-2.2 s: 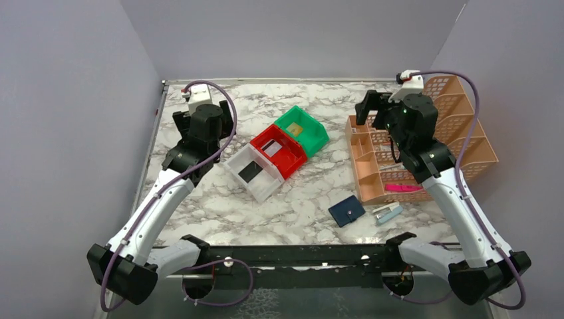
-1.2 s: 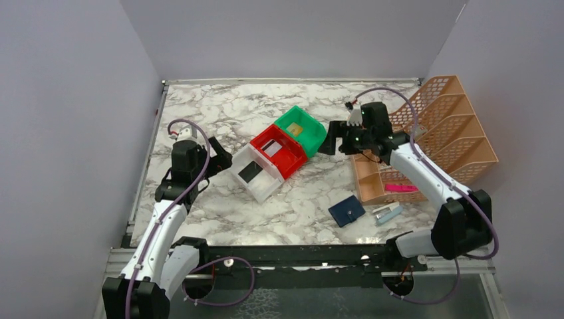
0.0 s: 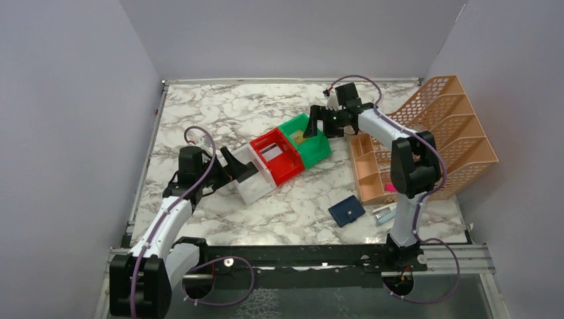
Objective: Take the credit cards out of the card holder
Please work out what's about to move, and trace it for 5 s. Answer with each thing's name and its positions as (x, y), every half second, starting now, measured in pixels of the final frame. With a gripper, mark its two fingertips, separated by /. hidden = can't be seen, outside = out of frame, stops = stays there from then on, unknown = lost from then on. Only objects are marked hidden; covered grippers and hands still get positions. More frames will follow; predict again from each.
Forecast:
white plastic bin: (250, 174) (243, 171) (243, 170) (243, 170) (243, 170) (243, 170) (243, 170) (243, 170) (245, 169) (248, 167) (253, 162)
red plastic bin: (277, 157) (274, 162) (275, 162) (275, 162) (275, 162) (275, 162) (275, 162) (275, 162) (277, 161) (281, 160) (288, 160)
green plastic bin: (305, 141) (308, 155) (308, 155) (308, 155) (308, 155) (308, 155) (308, 155) (308, 155) (311, 155) (315, 154) (322, 158)
orange mesh desk organizer: (420, 144) (420, 144) (420, 144) (413, 130) (405, 113) (400, 104) stops
robot's left gripper: (233, 177)/(249, 168) (226, 169)/(244, 161) (216, 167)/(237, 160) (208, 166)/(231, 160) (207, 166)/(230, 160) (207, 166)/(230, 160) (204, 165)/(227, 158) (211, 169)/(233, 163) (221, 172)/(241, 164) (234, 169)/(252, 162) (240, 161)/(258, 154)
robot's right gripper: (303, 136)/(321, 137) (310, 153)/(328, 155) (362, 135)/(387, 145) (369, 142)/(391, 154) (356, 125)/(378, 128) (357, 111)/(381, 113) (355, 164)/(375, 173) (336, 179)/(351, 185) (319, 154)/(334, 158) (320, 163)/(334, 167) (323, 168)/(338, 172)

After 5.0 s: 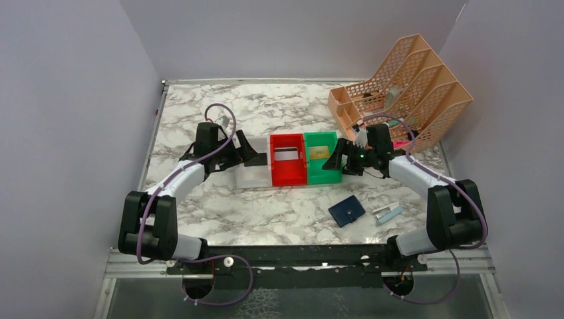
navy blue card holder: (346, 211) (346, 211) (346, 211) (337, 211) (314, 216) (301, 220) (292, 219) (284, 216) stops
robot's left gripper: (240, 161)/(258, 154) (226, 157)/(247, 150) (217, 165)/(239, 158) (217, 170)/(239, 163) (227, 174)/(247, 168) (251, 186)/(270, 184) (266, 208)/(282, 209) (268, 216)/(282, 216) (270, 215)/(278, 214) stops
robot's right gripper: (323, 168)/(338, 172) (345, 165)/(366, 173) (346, 191)/(366, 200) (341, 206)/(361, 215) (313, 216)/(331, 214) (299, 209)/(319, 201) (300, 223)/(314, 225) (281, 205)/(294, 205) (288, 208)/(302, 206) (281, 214)/(294, 210) (282, 217)/(295, 213)

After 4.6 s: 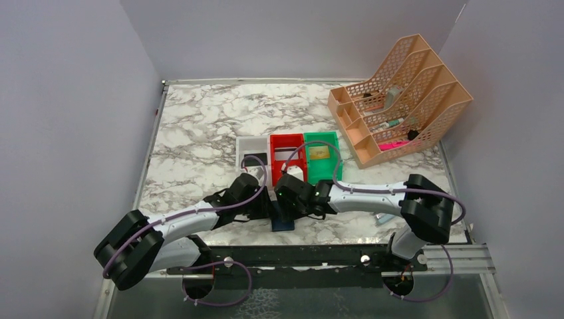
robot's left gripper: (272, 214)/(278, 213) (272, 214)/(277, 214) (272, 215)/(275, 214) (272, 215)/(275, 214) (270, 215)/(273, 215) (270, 215)/(273, 215) (270, 215)/(273, 215) (270, 215)/(273, 215) (270, 215)/(273, 215) (268, 215)/(274, 215) (257, 210)/(270, 209)
robot's right gripper: (282, 216)/(294, 212) (283, 215)/(294, 212) (286, 213)/(293, 212) (291, 209)/(299, 209) (278, 210)/(287, 207) (280, 213)/(289, 210) (282, 213)/(288, 211) (285, 209)/(290, 209) (294, 209)/(297, 208) (303, 209)/(307, 209) (305, 197)/(313, 197)

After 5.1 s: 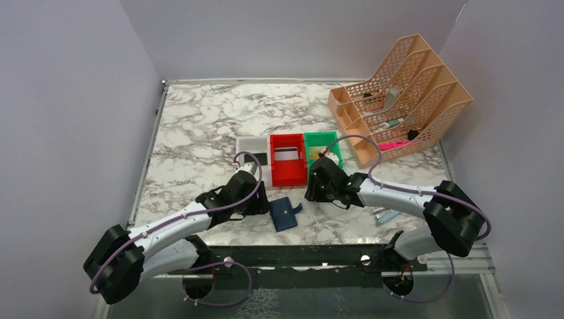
robot's left gripper: (257, 207)/(270, 206) (259, 199)/(272, 199) (262, 189)/(274, 190) (251, 194)/(269, 194) (245, 197)/(268, 195) (244, 197)/(267, 195) (246, 196)/(269, 194) (249, 193)/(271, 191) (244, 193)/(267, 190) (248, 193)/(269, 191) (261, 194)/(281, 194)
robot's right gripper: (306, 195)/(314, 196) (311, 184)/(320, 184) (311, 182)/(320, 182) (295, 201)/(306, 200) (285, 211)/(296, 208) (294, 207)/(297, 207) (299, 203)/(299, 203) (294, 206)/(295, 206) (286, 203)/(286, 203) (289, 200)/(289, 200) (318, 204)/(318, 204)

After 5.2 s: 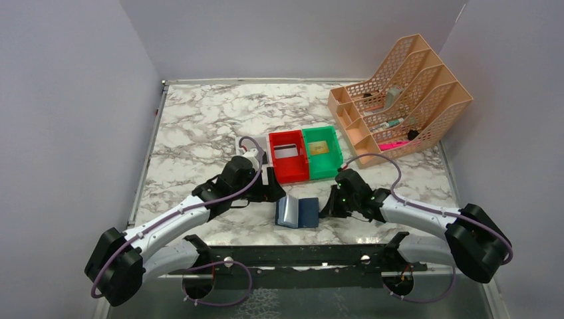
robot's left gripper: (267, 193)/(285, 193) (276, 195)/(293, 197) (282, 196)/(299, 198) (279, 197)/(297, 199) (284, 198)/(300, 200) (298, 204)/(309, 207) (308, 212)/(316, 215) (307, 215)/(310, 216) (304, 216)/(305, 216) (287, 201)/(298, 204) (278, 209)/(291, 211)
robot's right gripper: (323, 213)/(323, 213) (322, 213)/(322, 213) (321, 212)/(321, 213) (320, 212)/(321, 212) (319, 212)/(320, 212) (319, 211)/(319, 211) (319, 211)/(322, 212) (321, 204)/(322, 204) (308, 209)/(309, 209) stops

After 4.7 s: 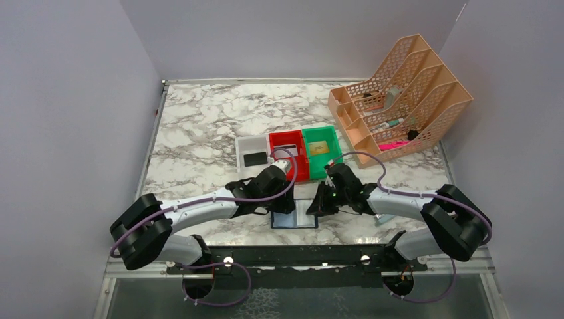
robot's left gripper: (283, 204)/(295, 207) (280, 209)/(293, 211) (292, 208)/(303, 210) (300, 206)/(311, 209) (305, 209)/(315, 211) (307, 213)/(316, 215) (297, 210)/(307, 212) (282, 206)/(295, 209) stops
robot's right gripper: (308, 212)/(309, 213) (307, 212)/(308, 213) (307, 212)/(308, 213) (308, 211)/(309, 212) (319, 204)/(321, 205) (316, 205)/(318, 206) (309, 211)/(310, 212) stops

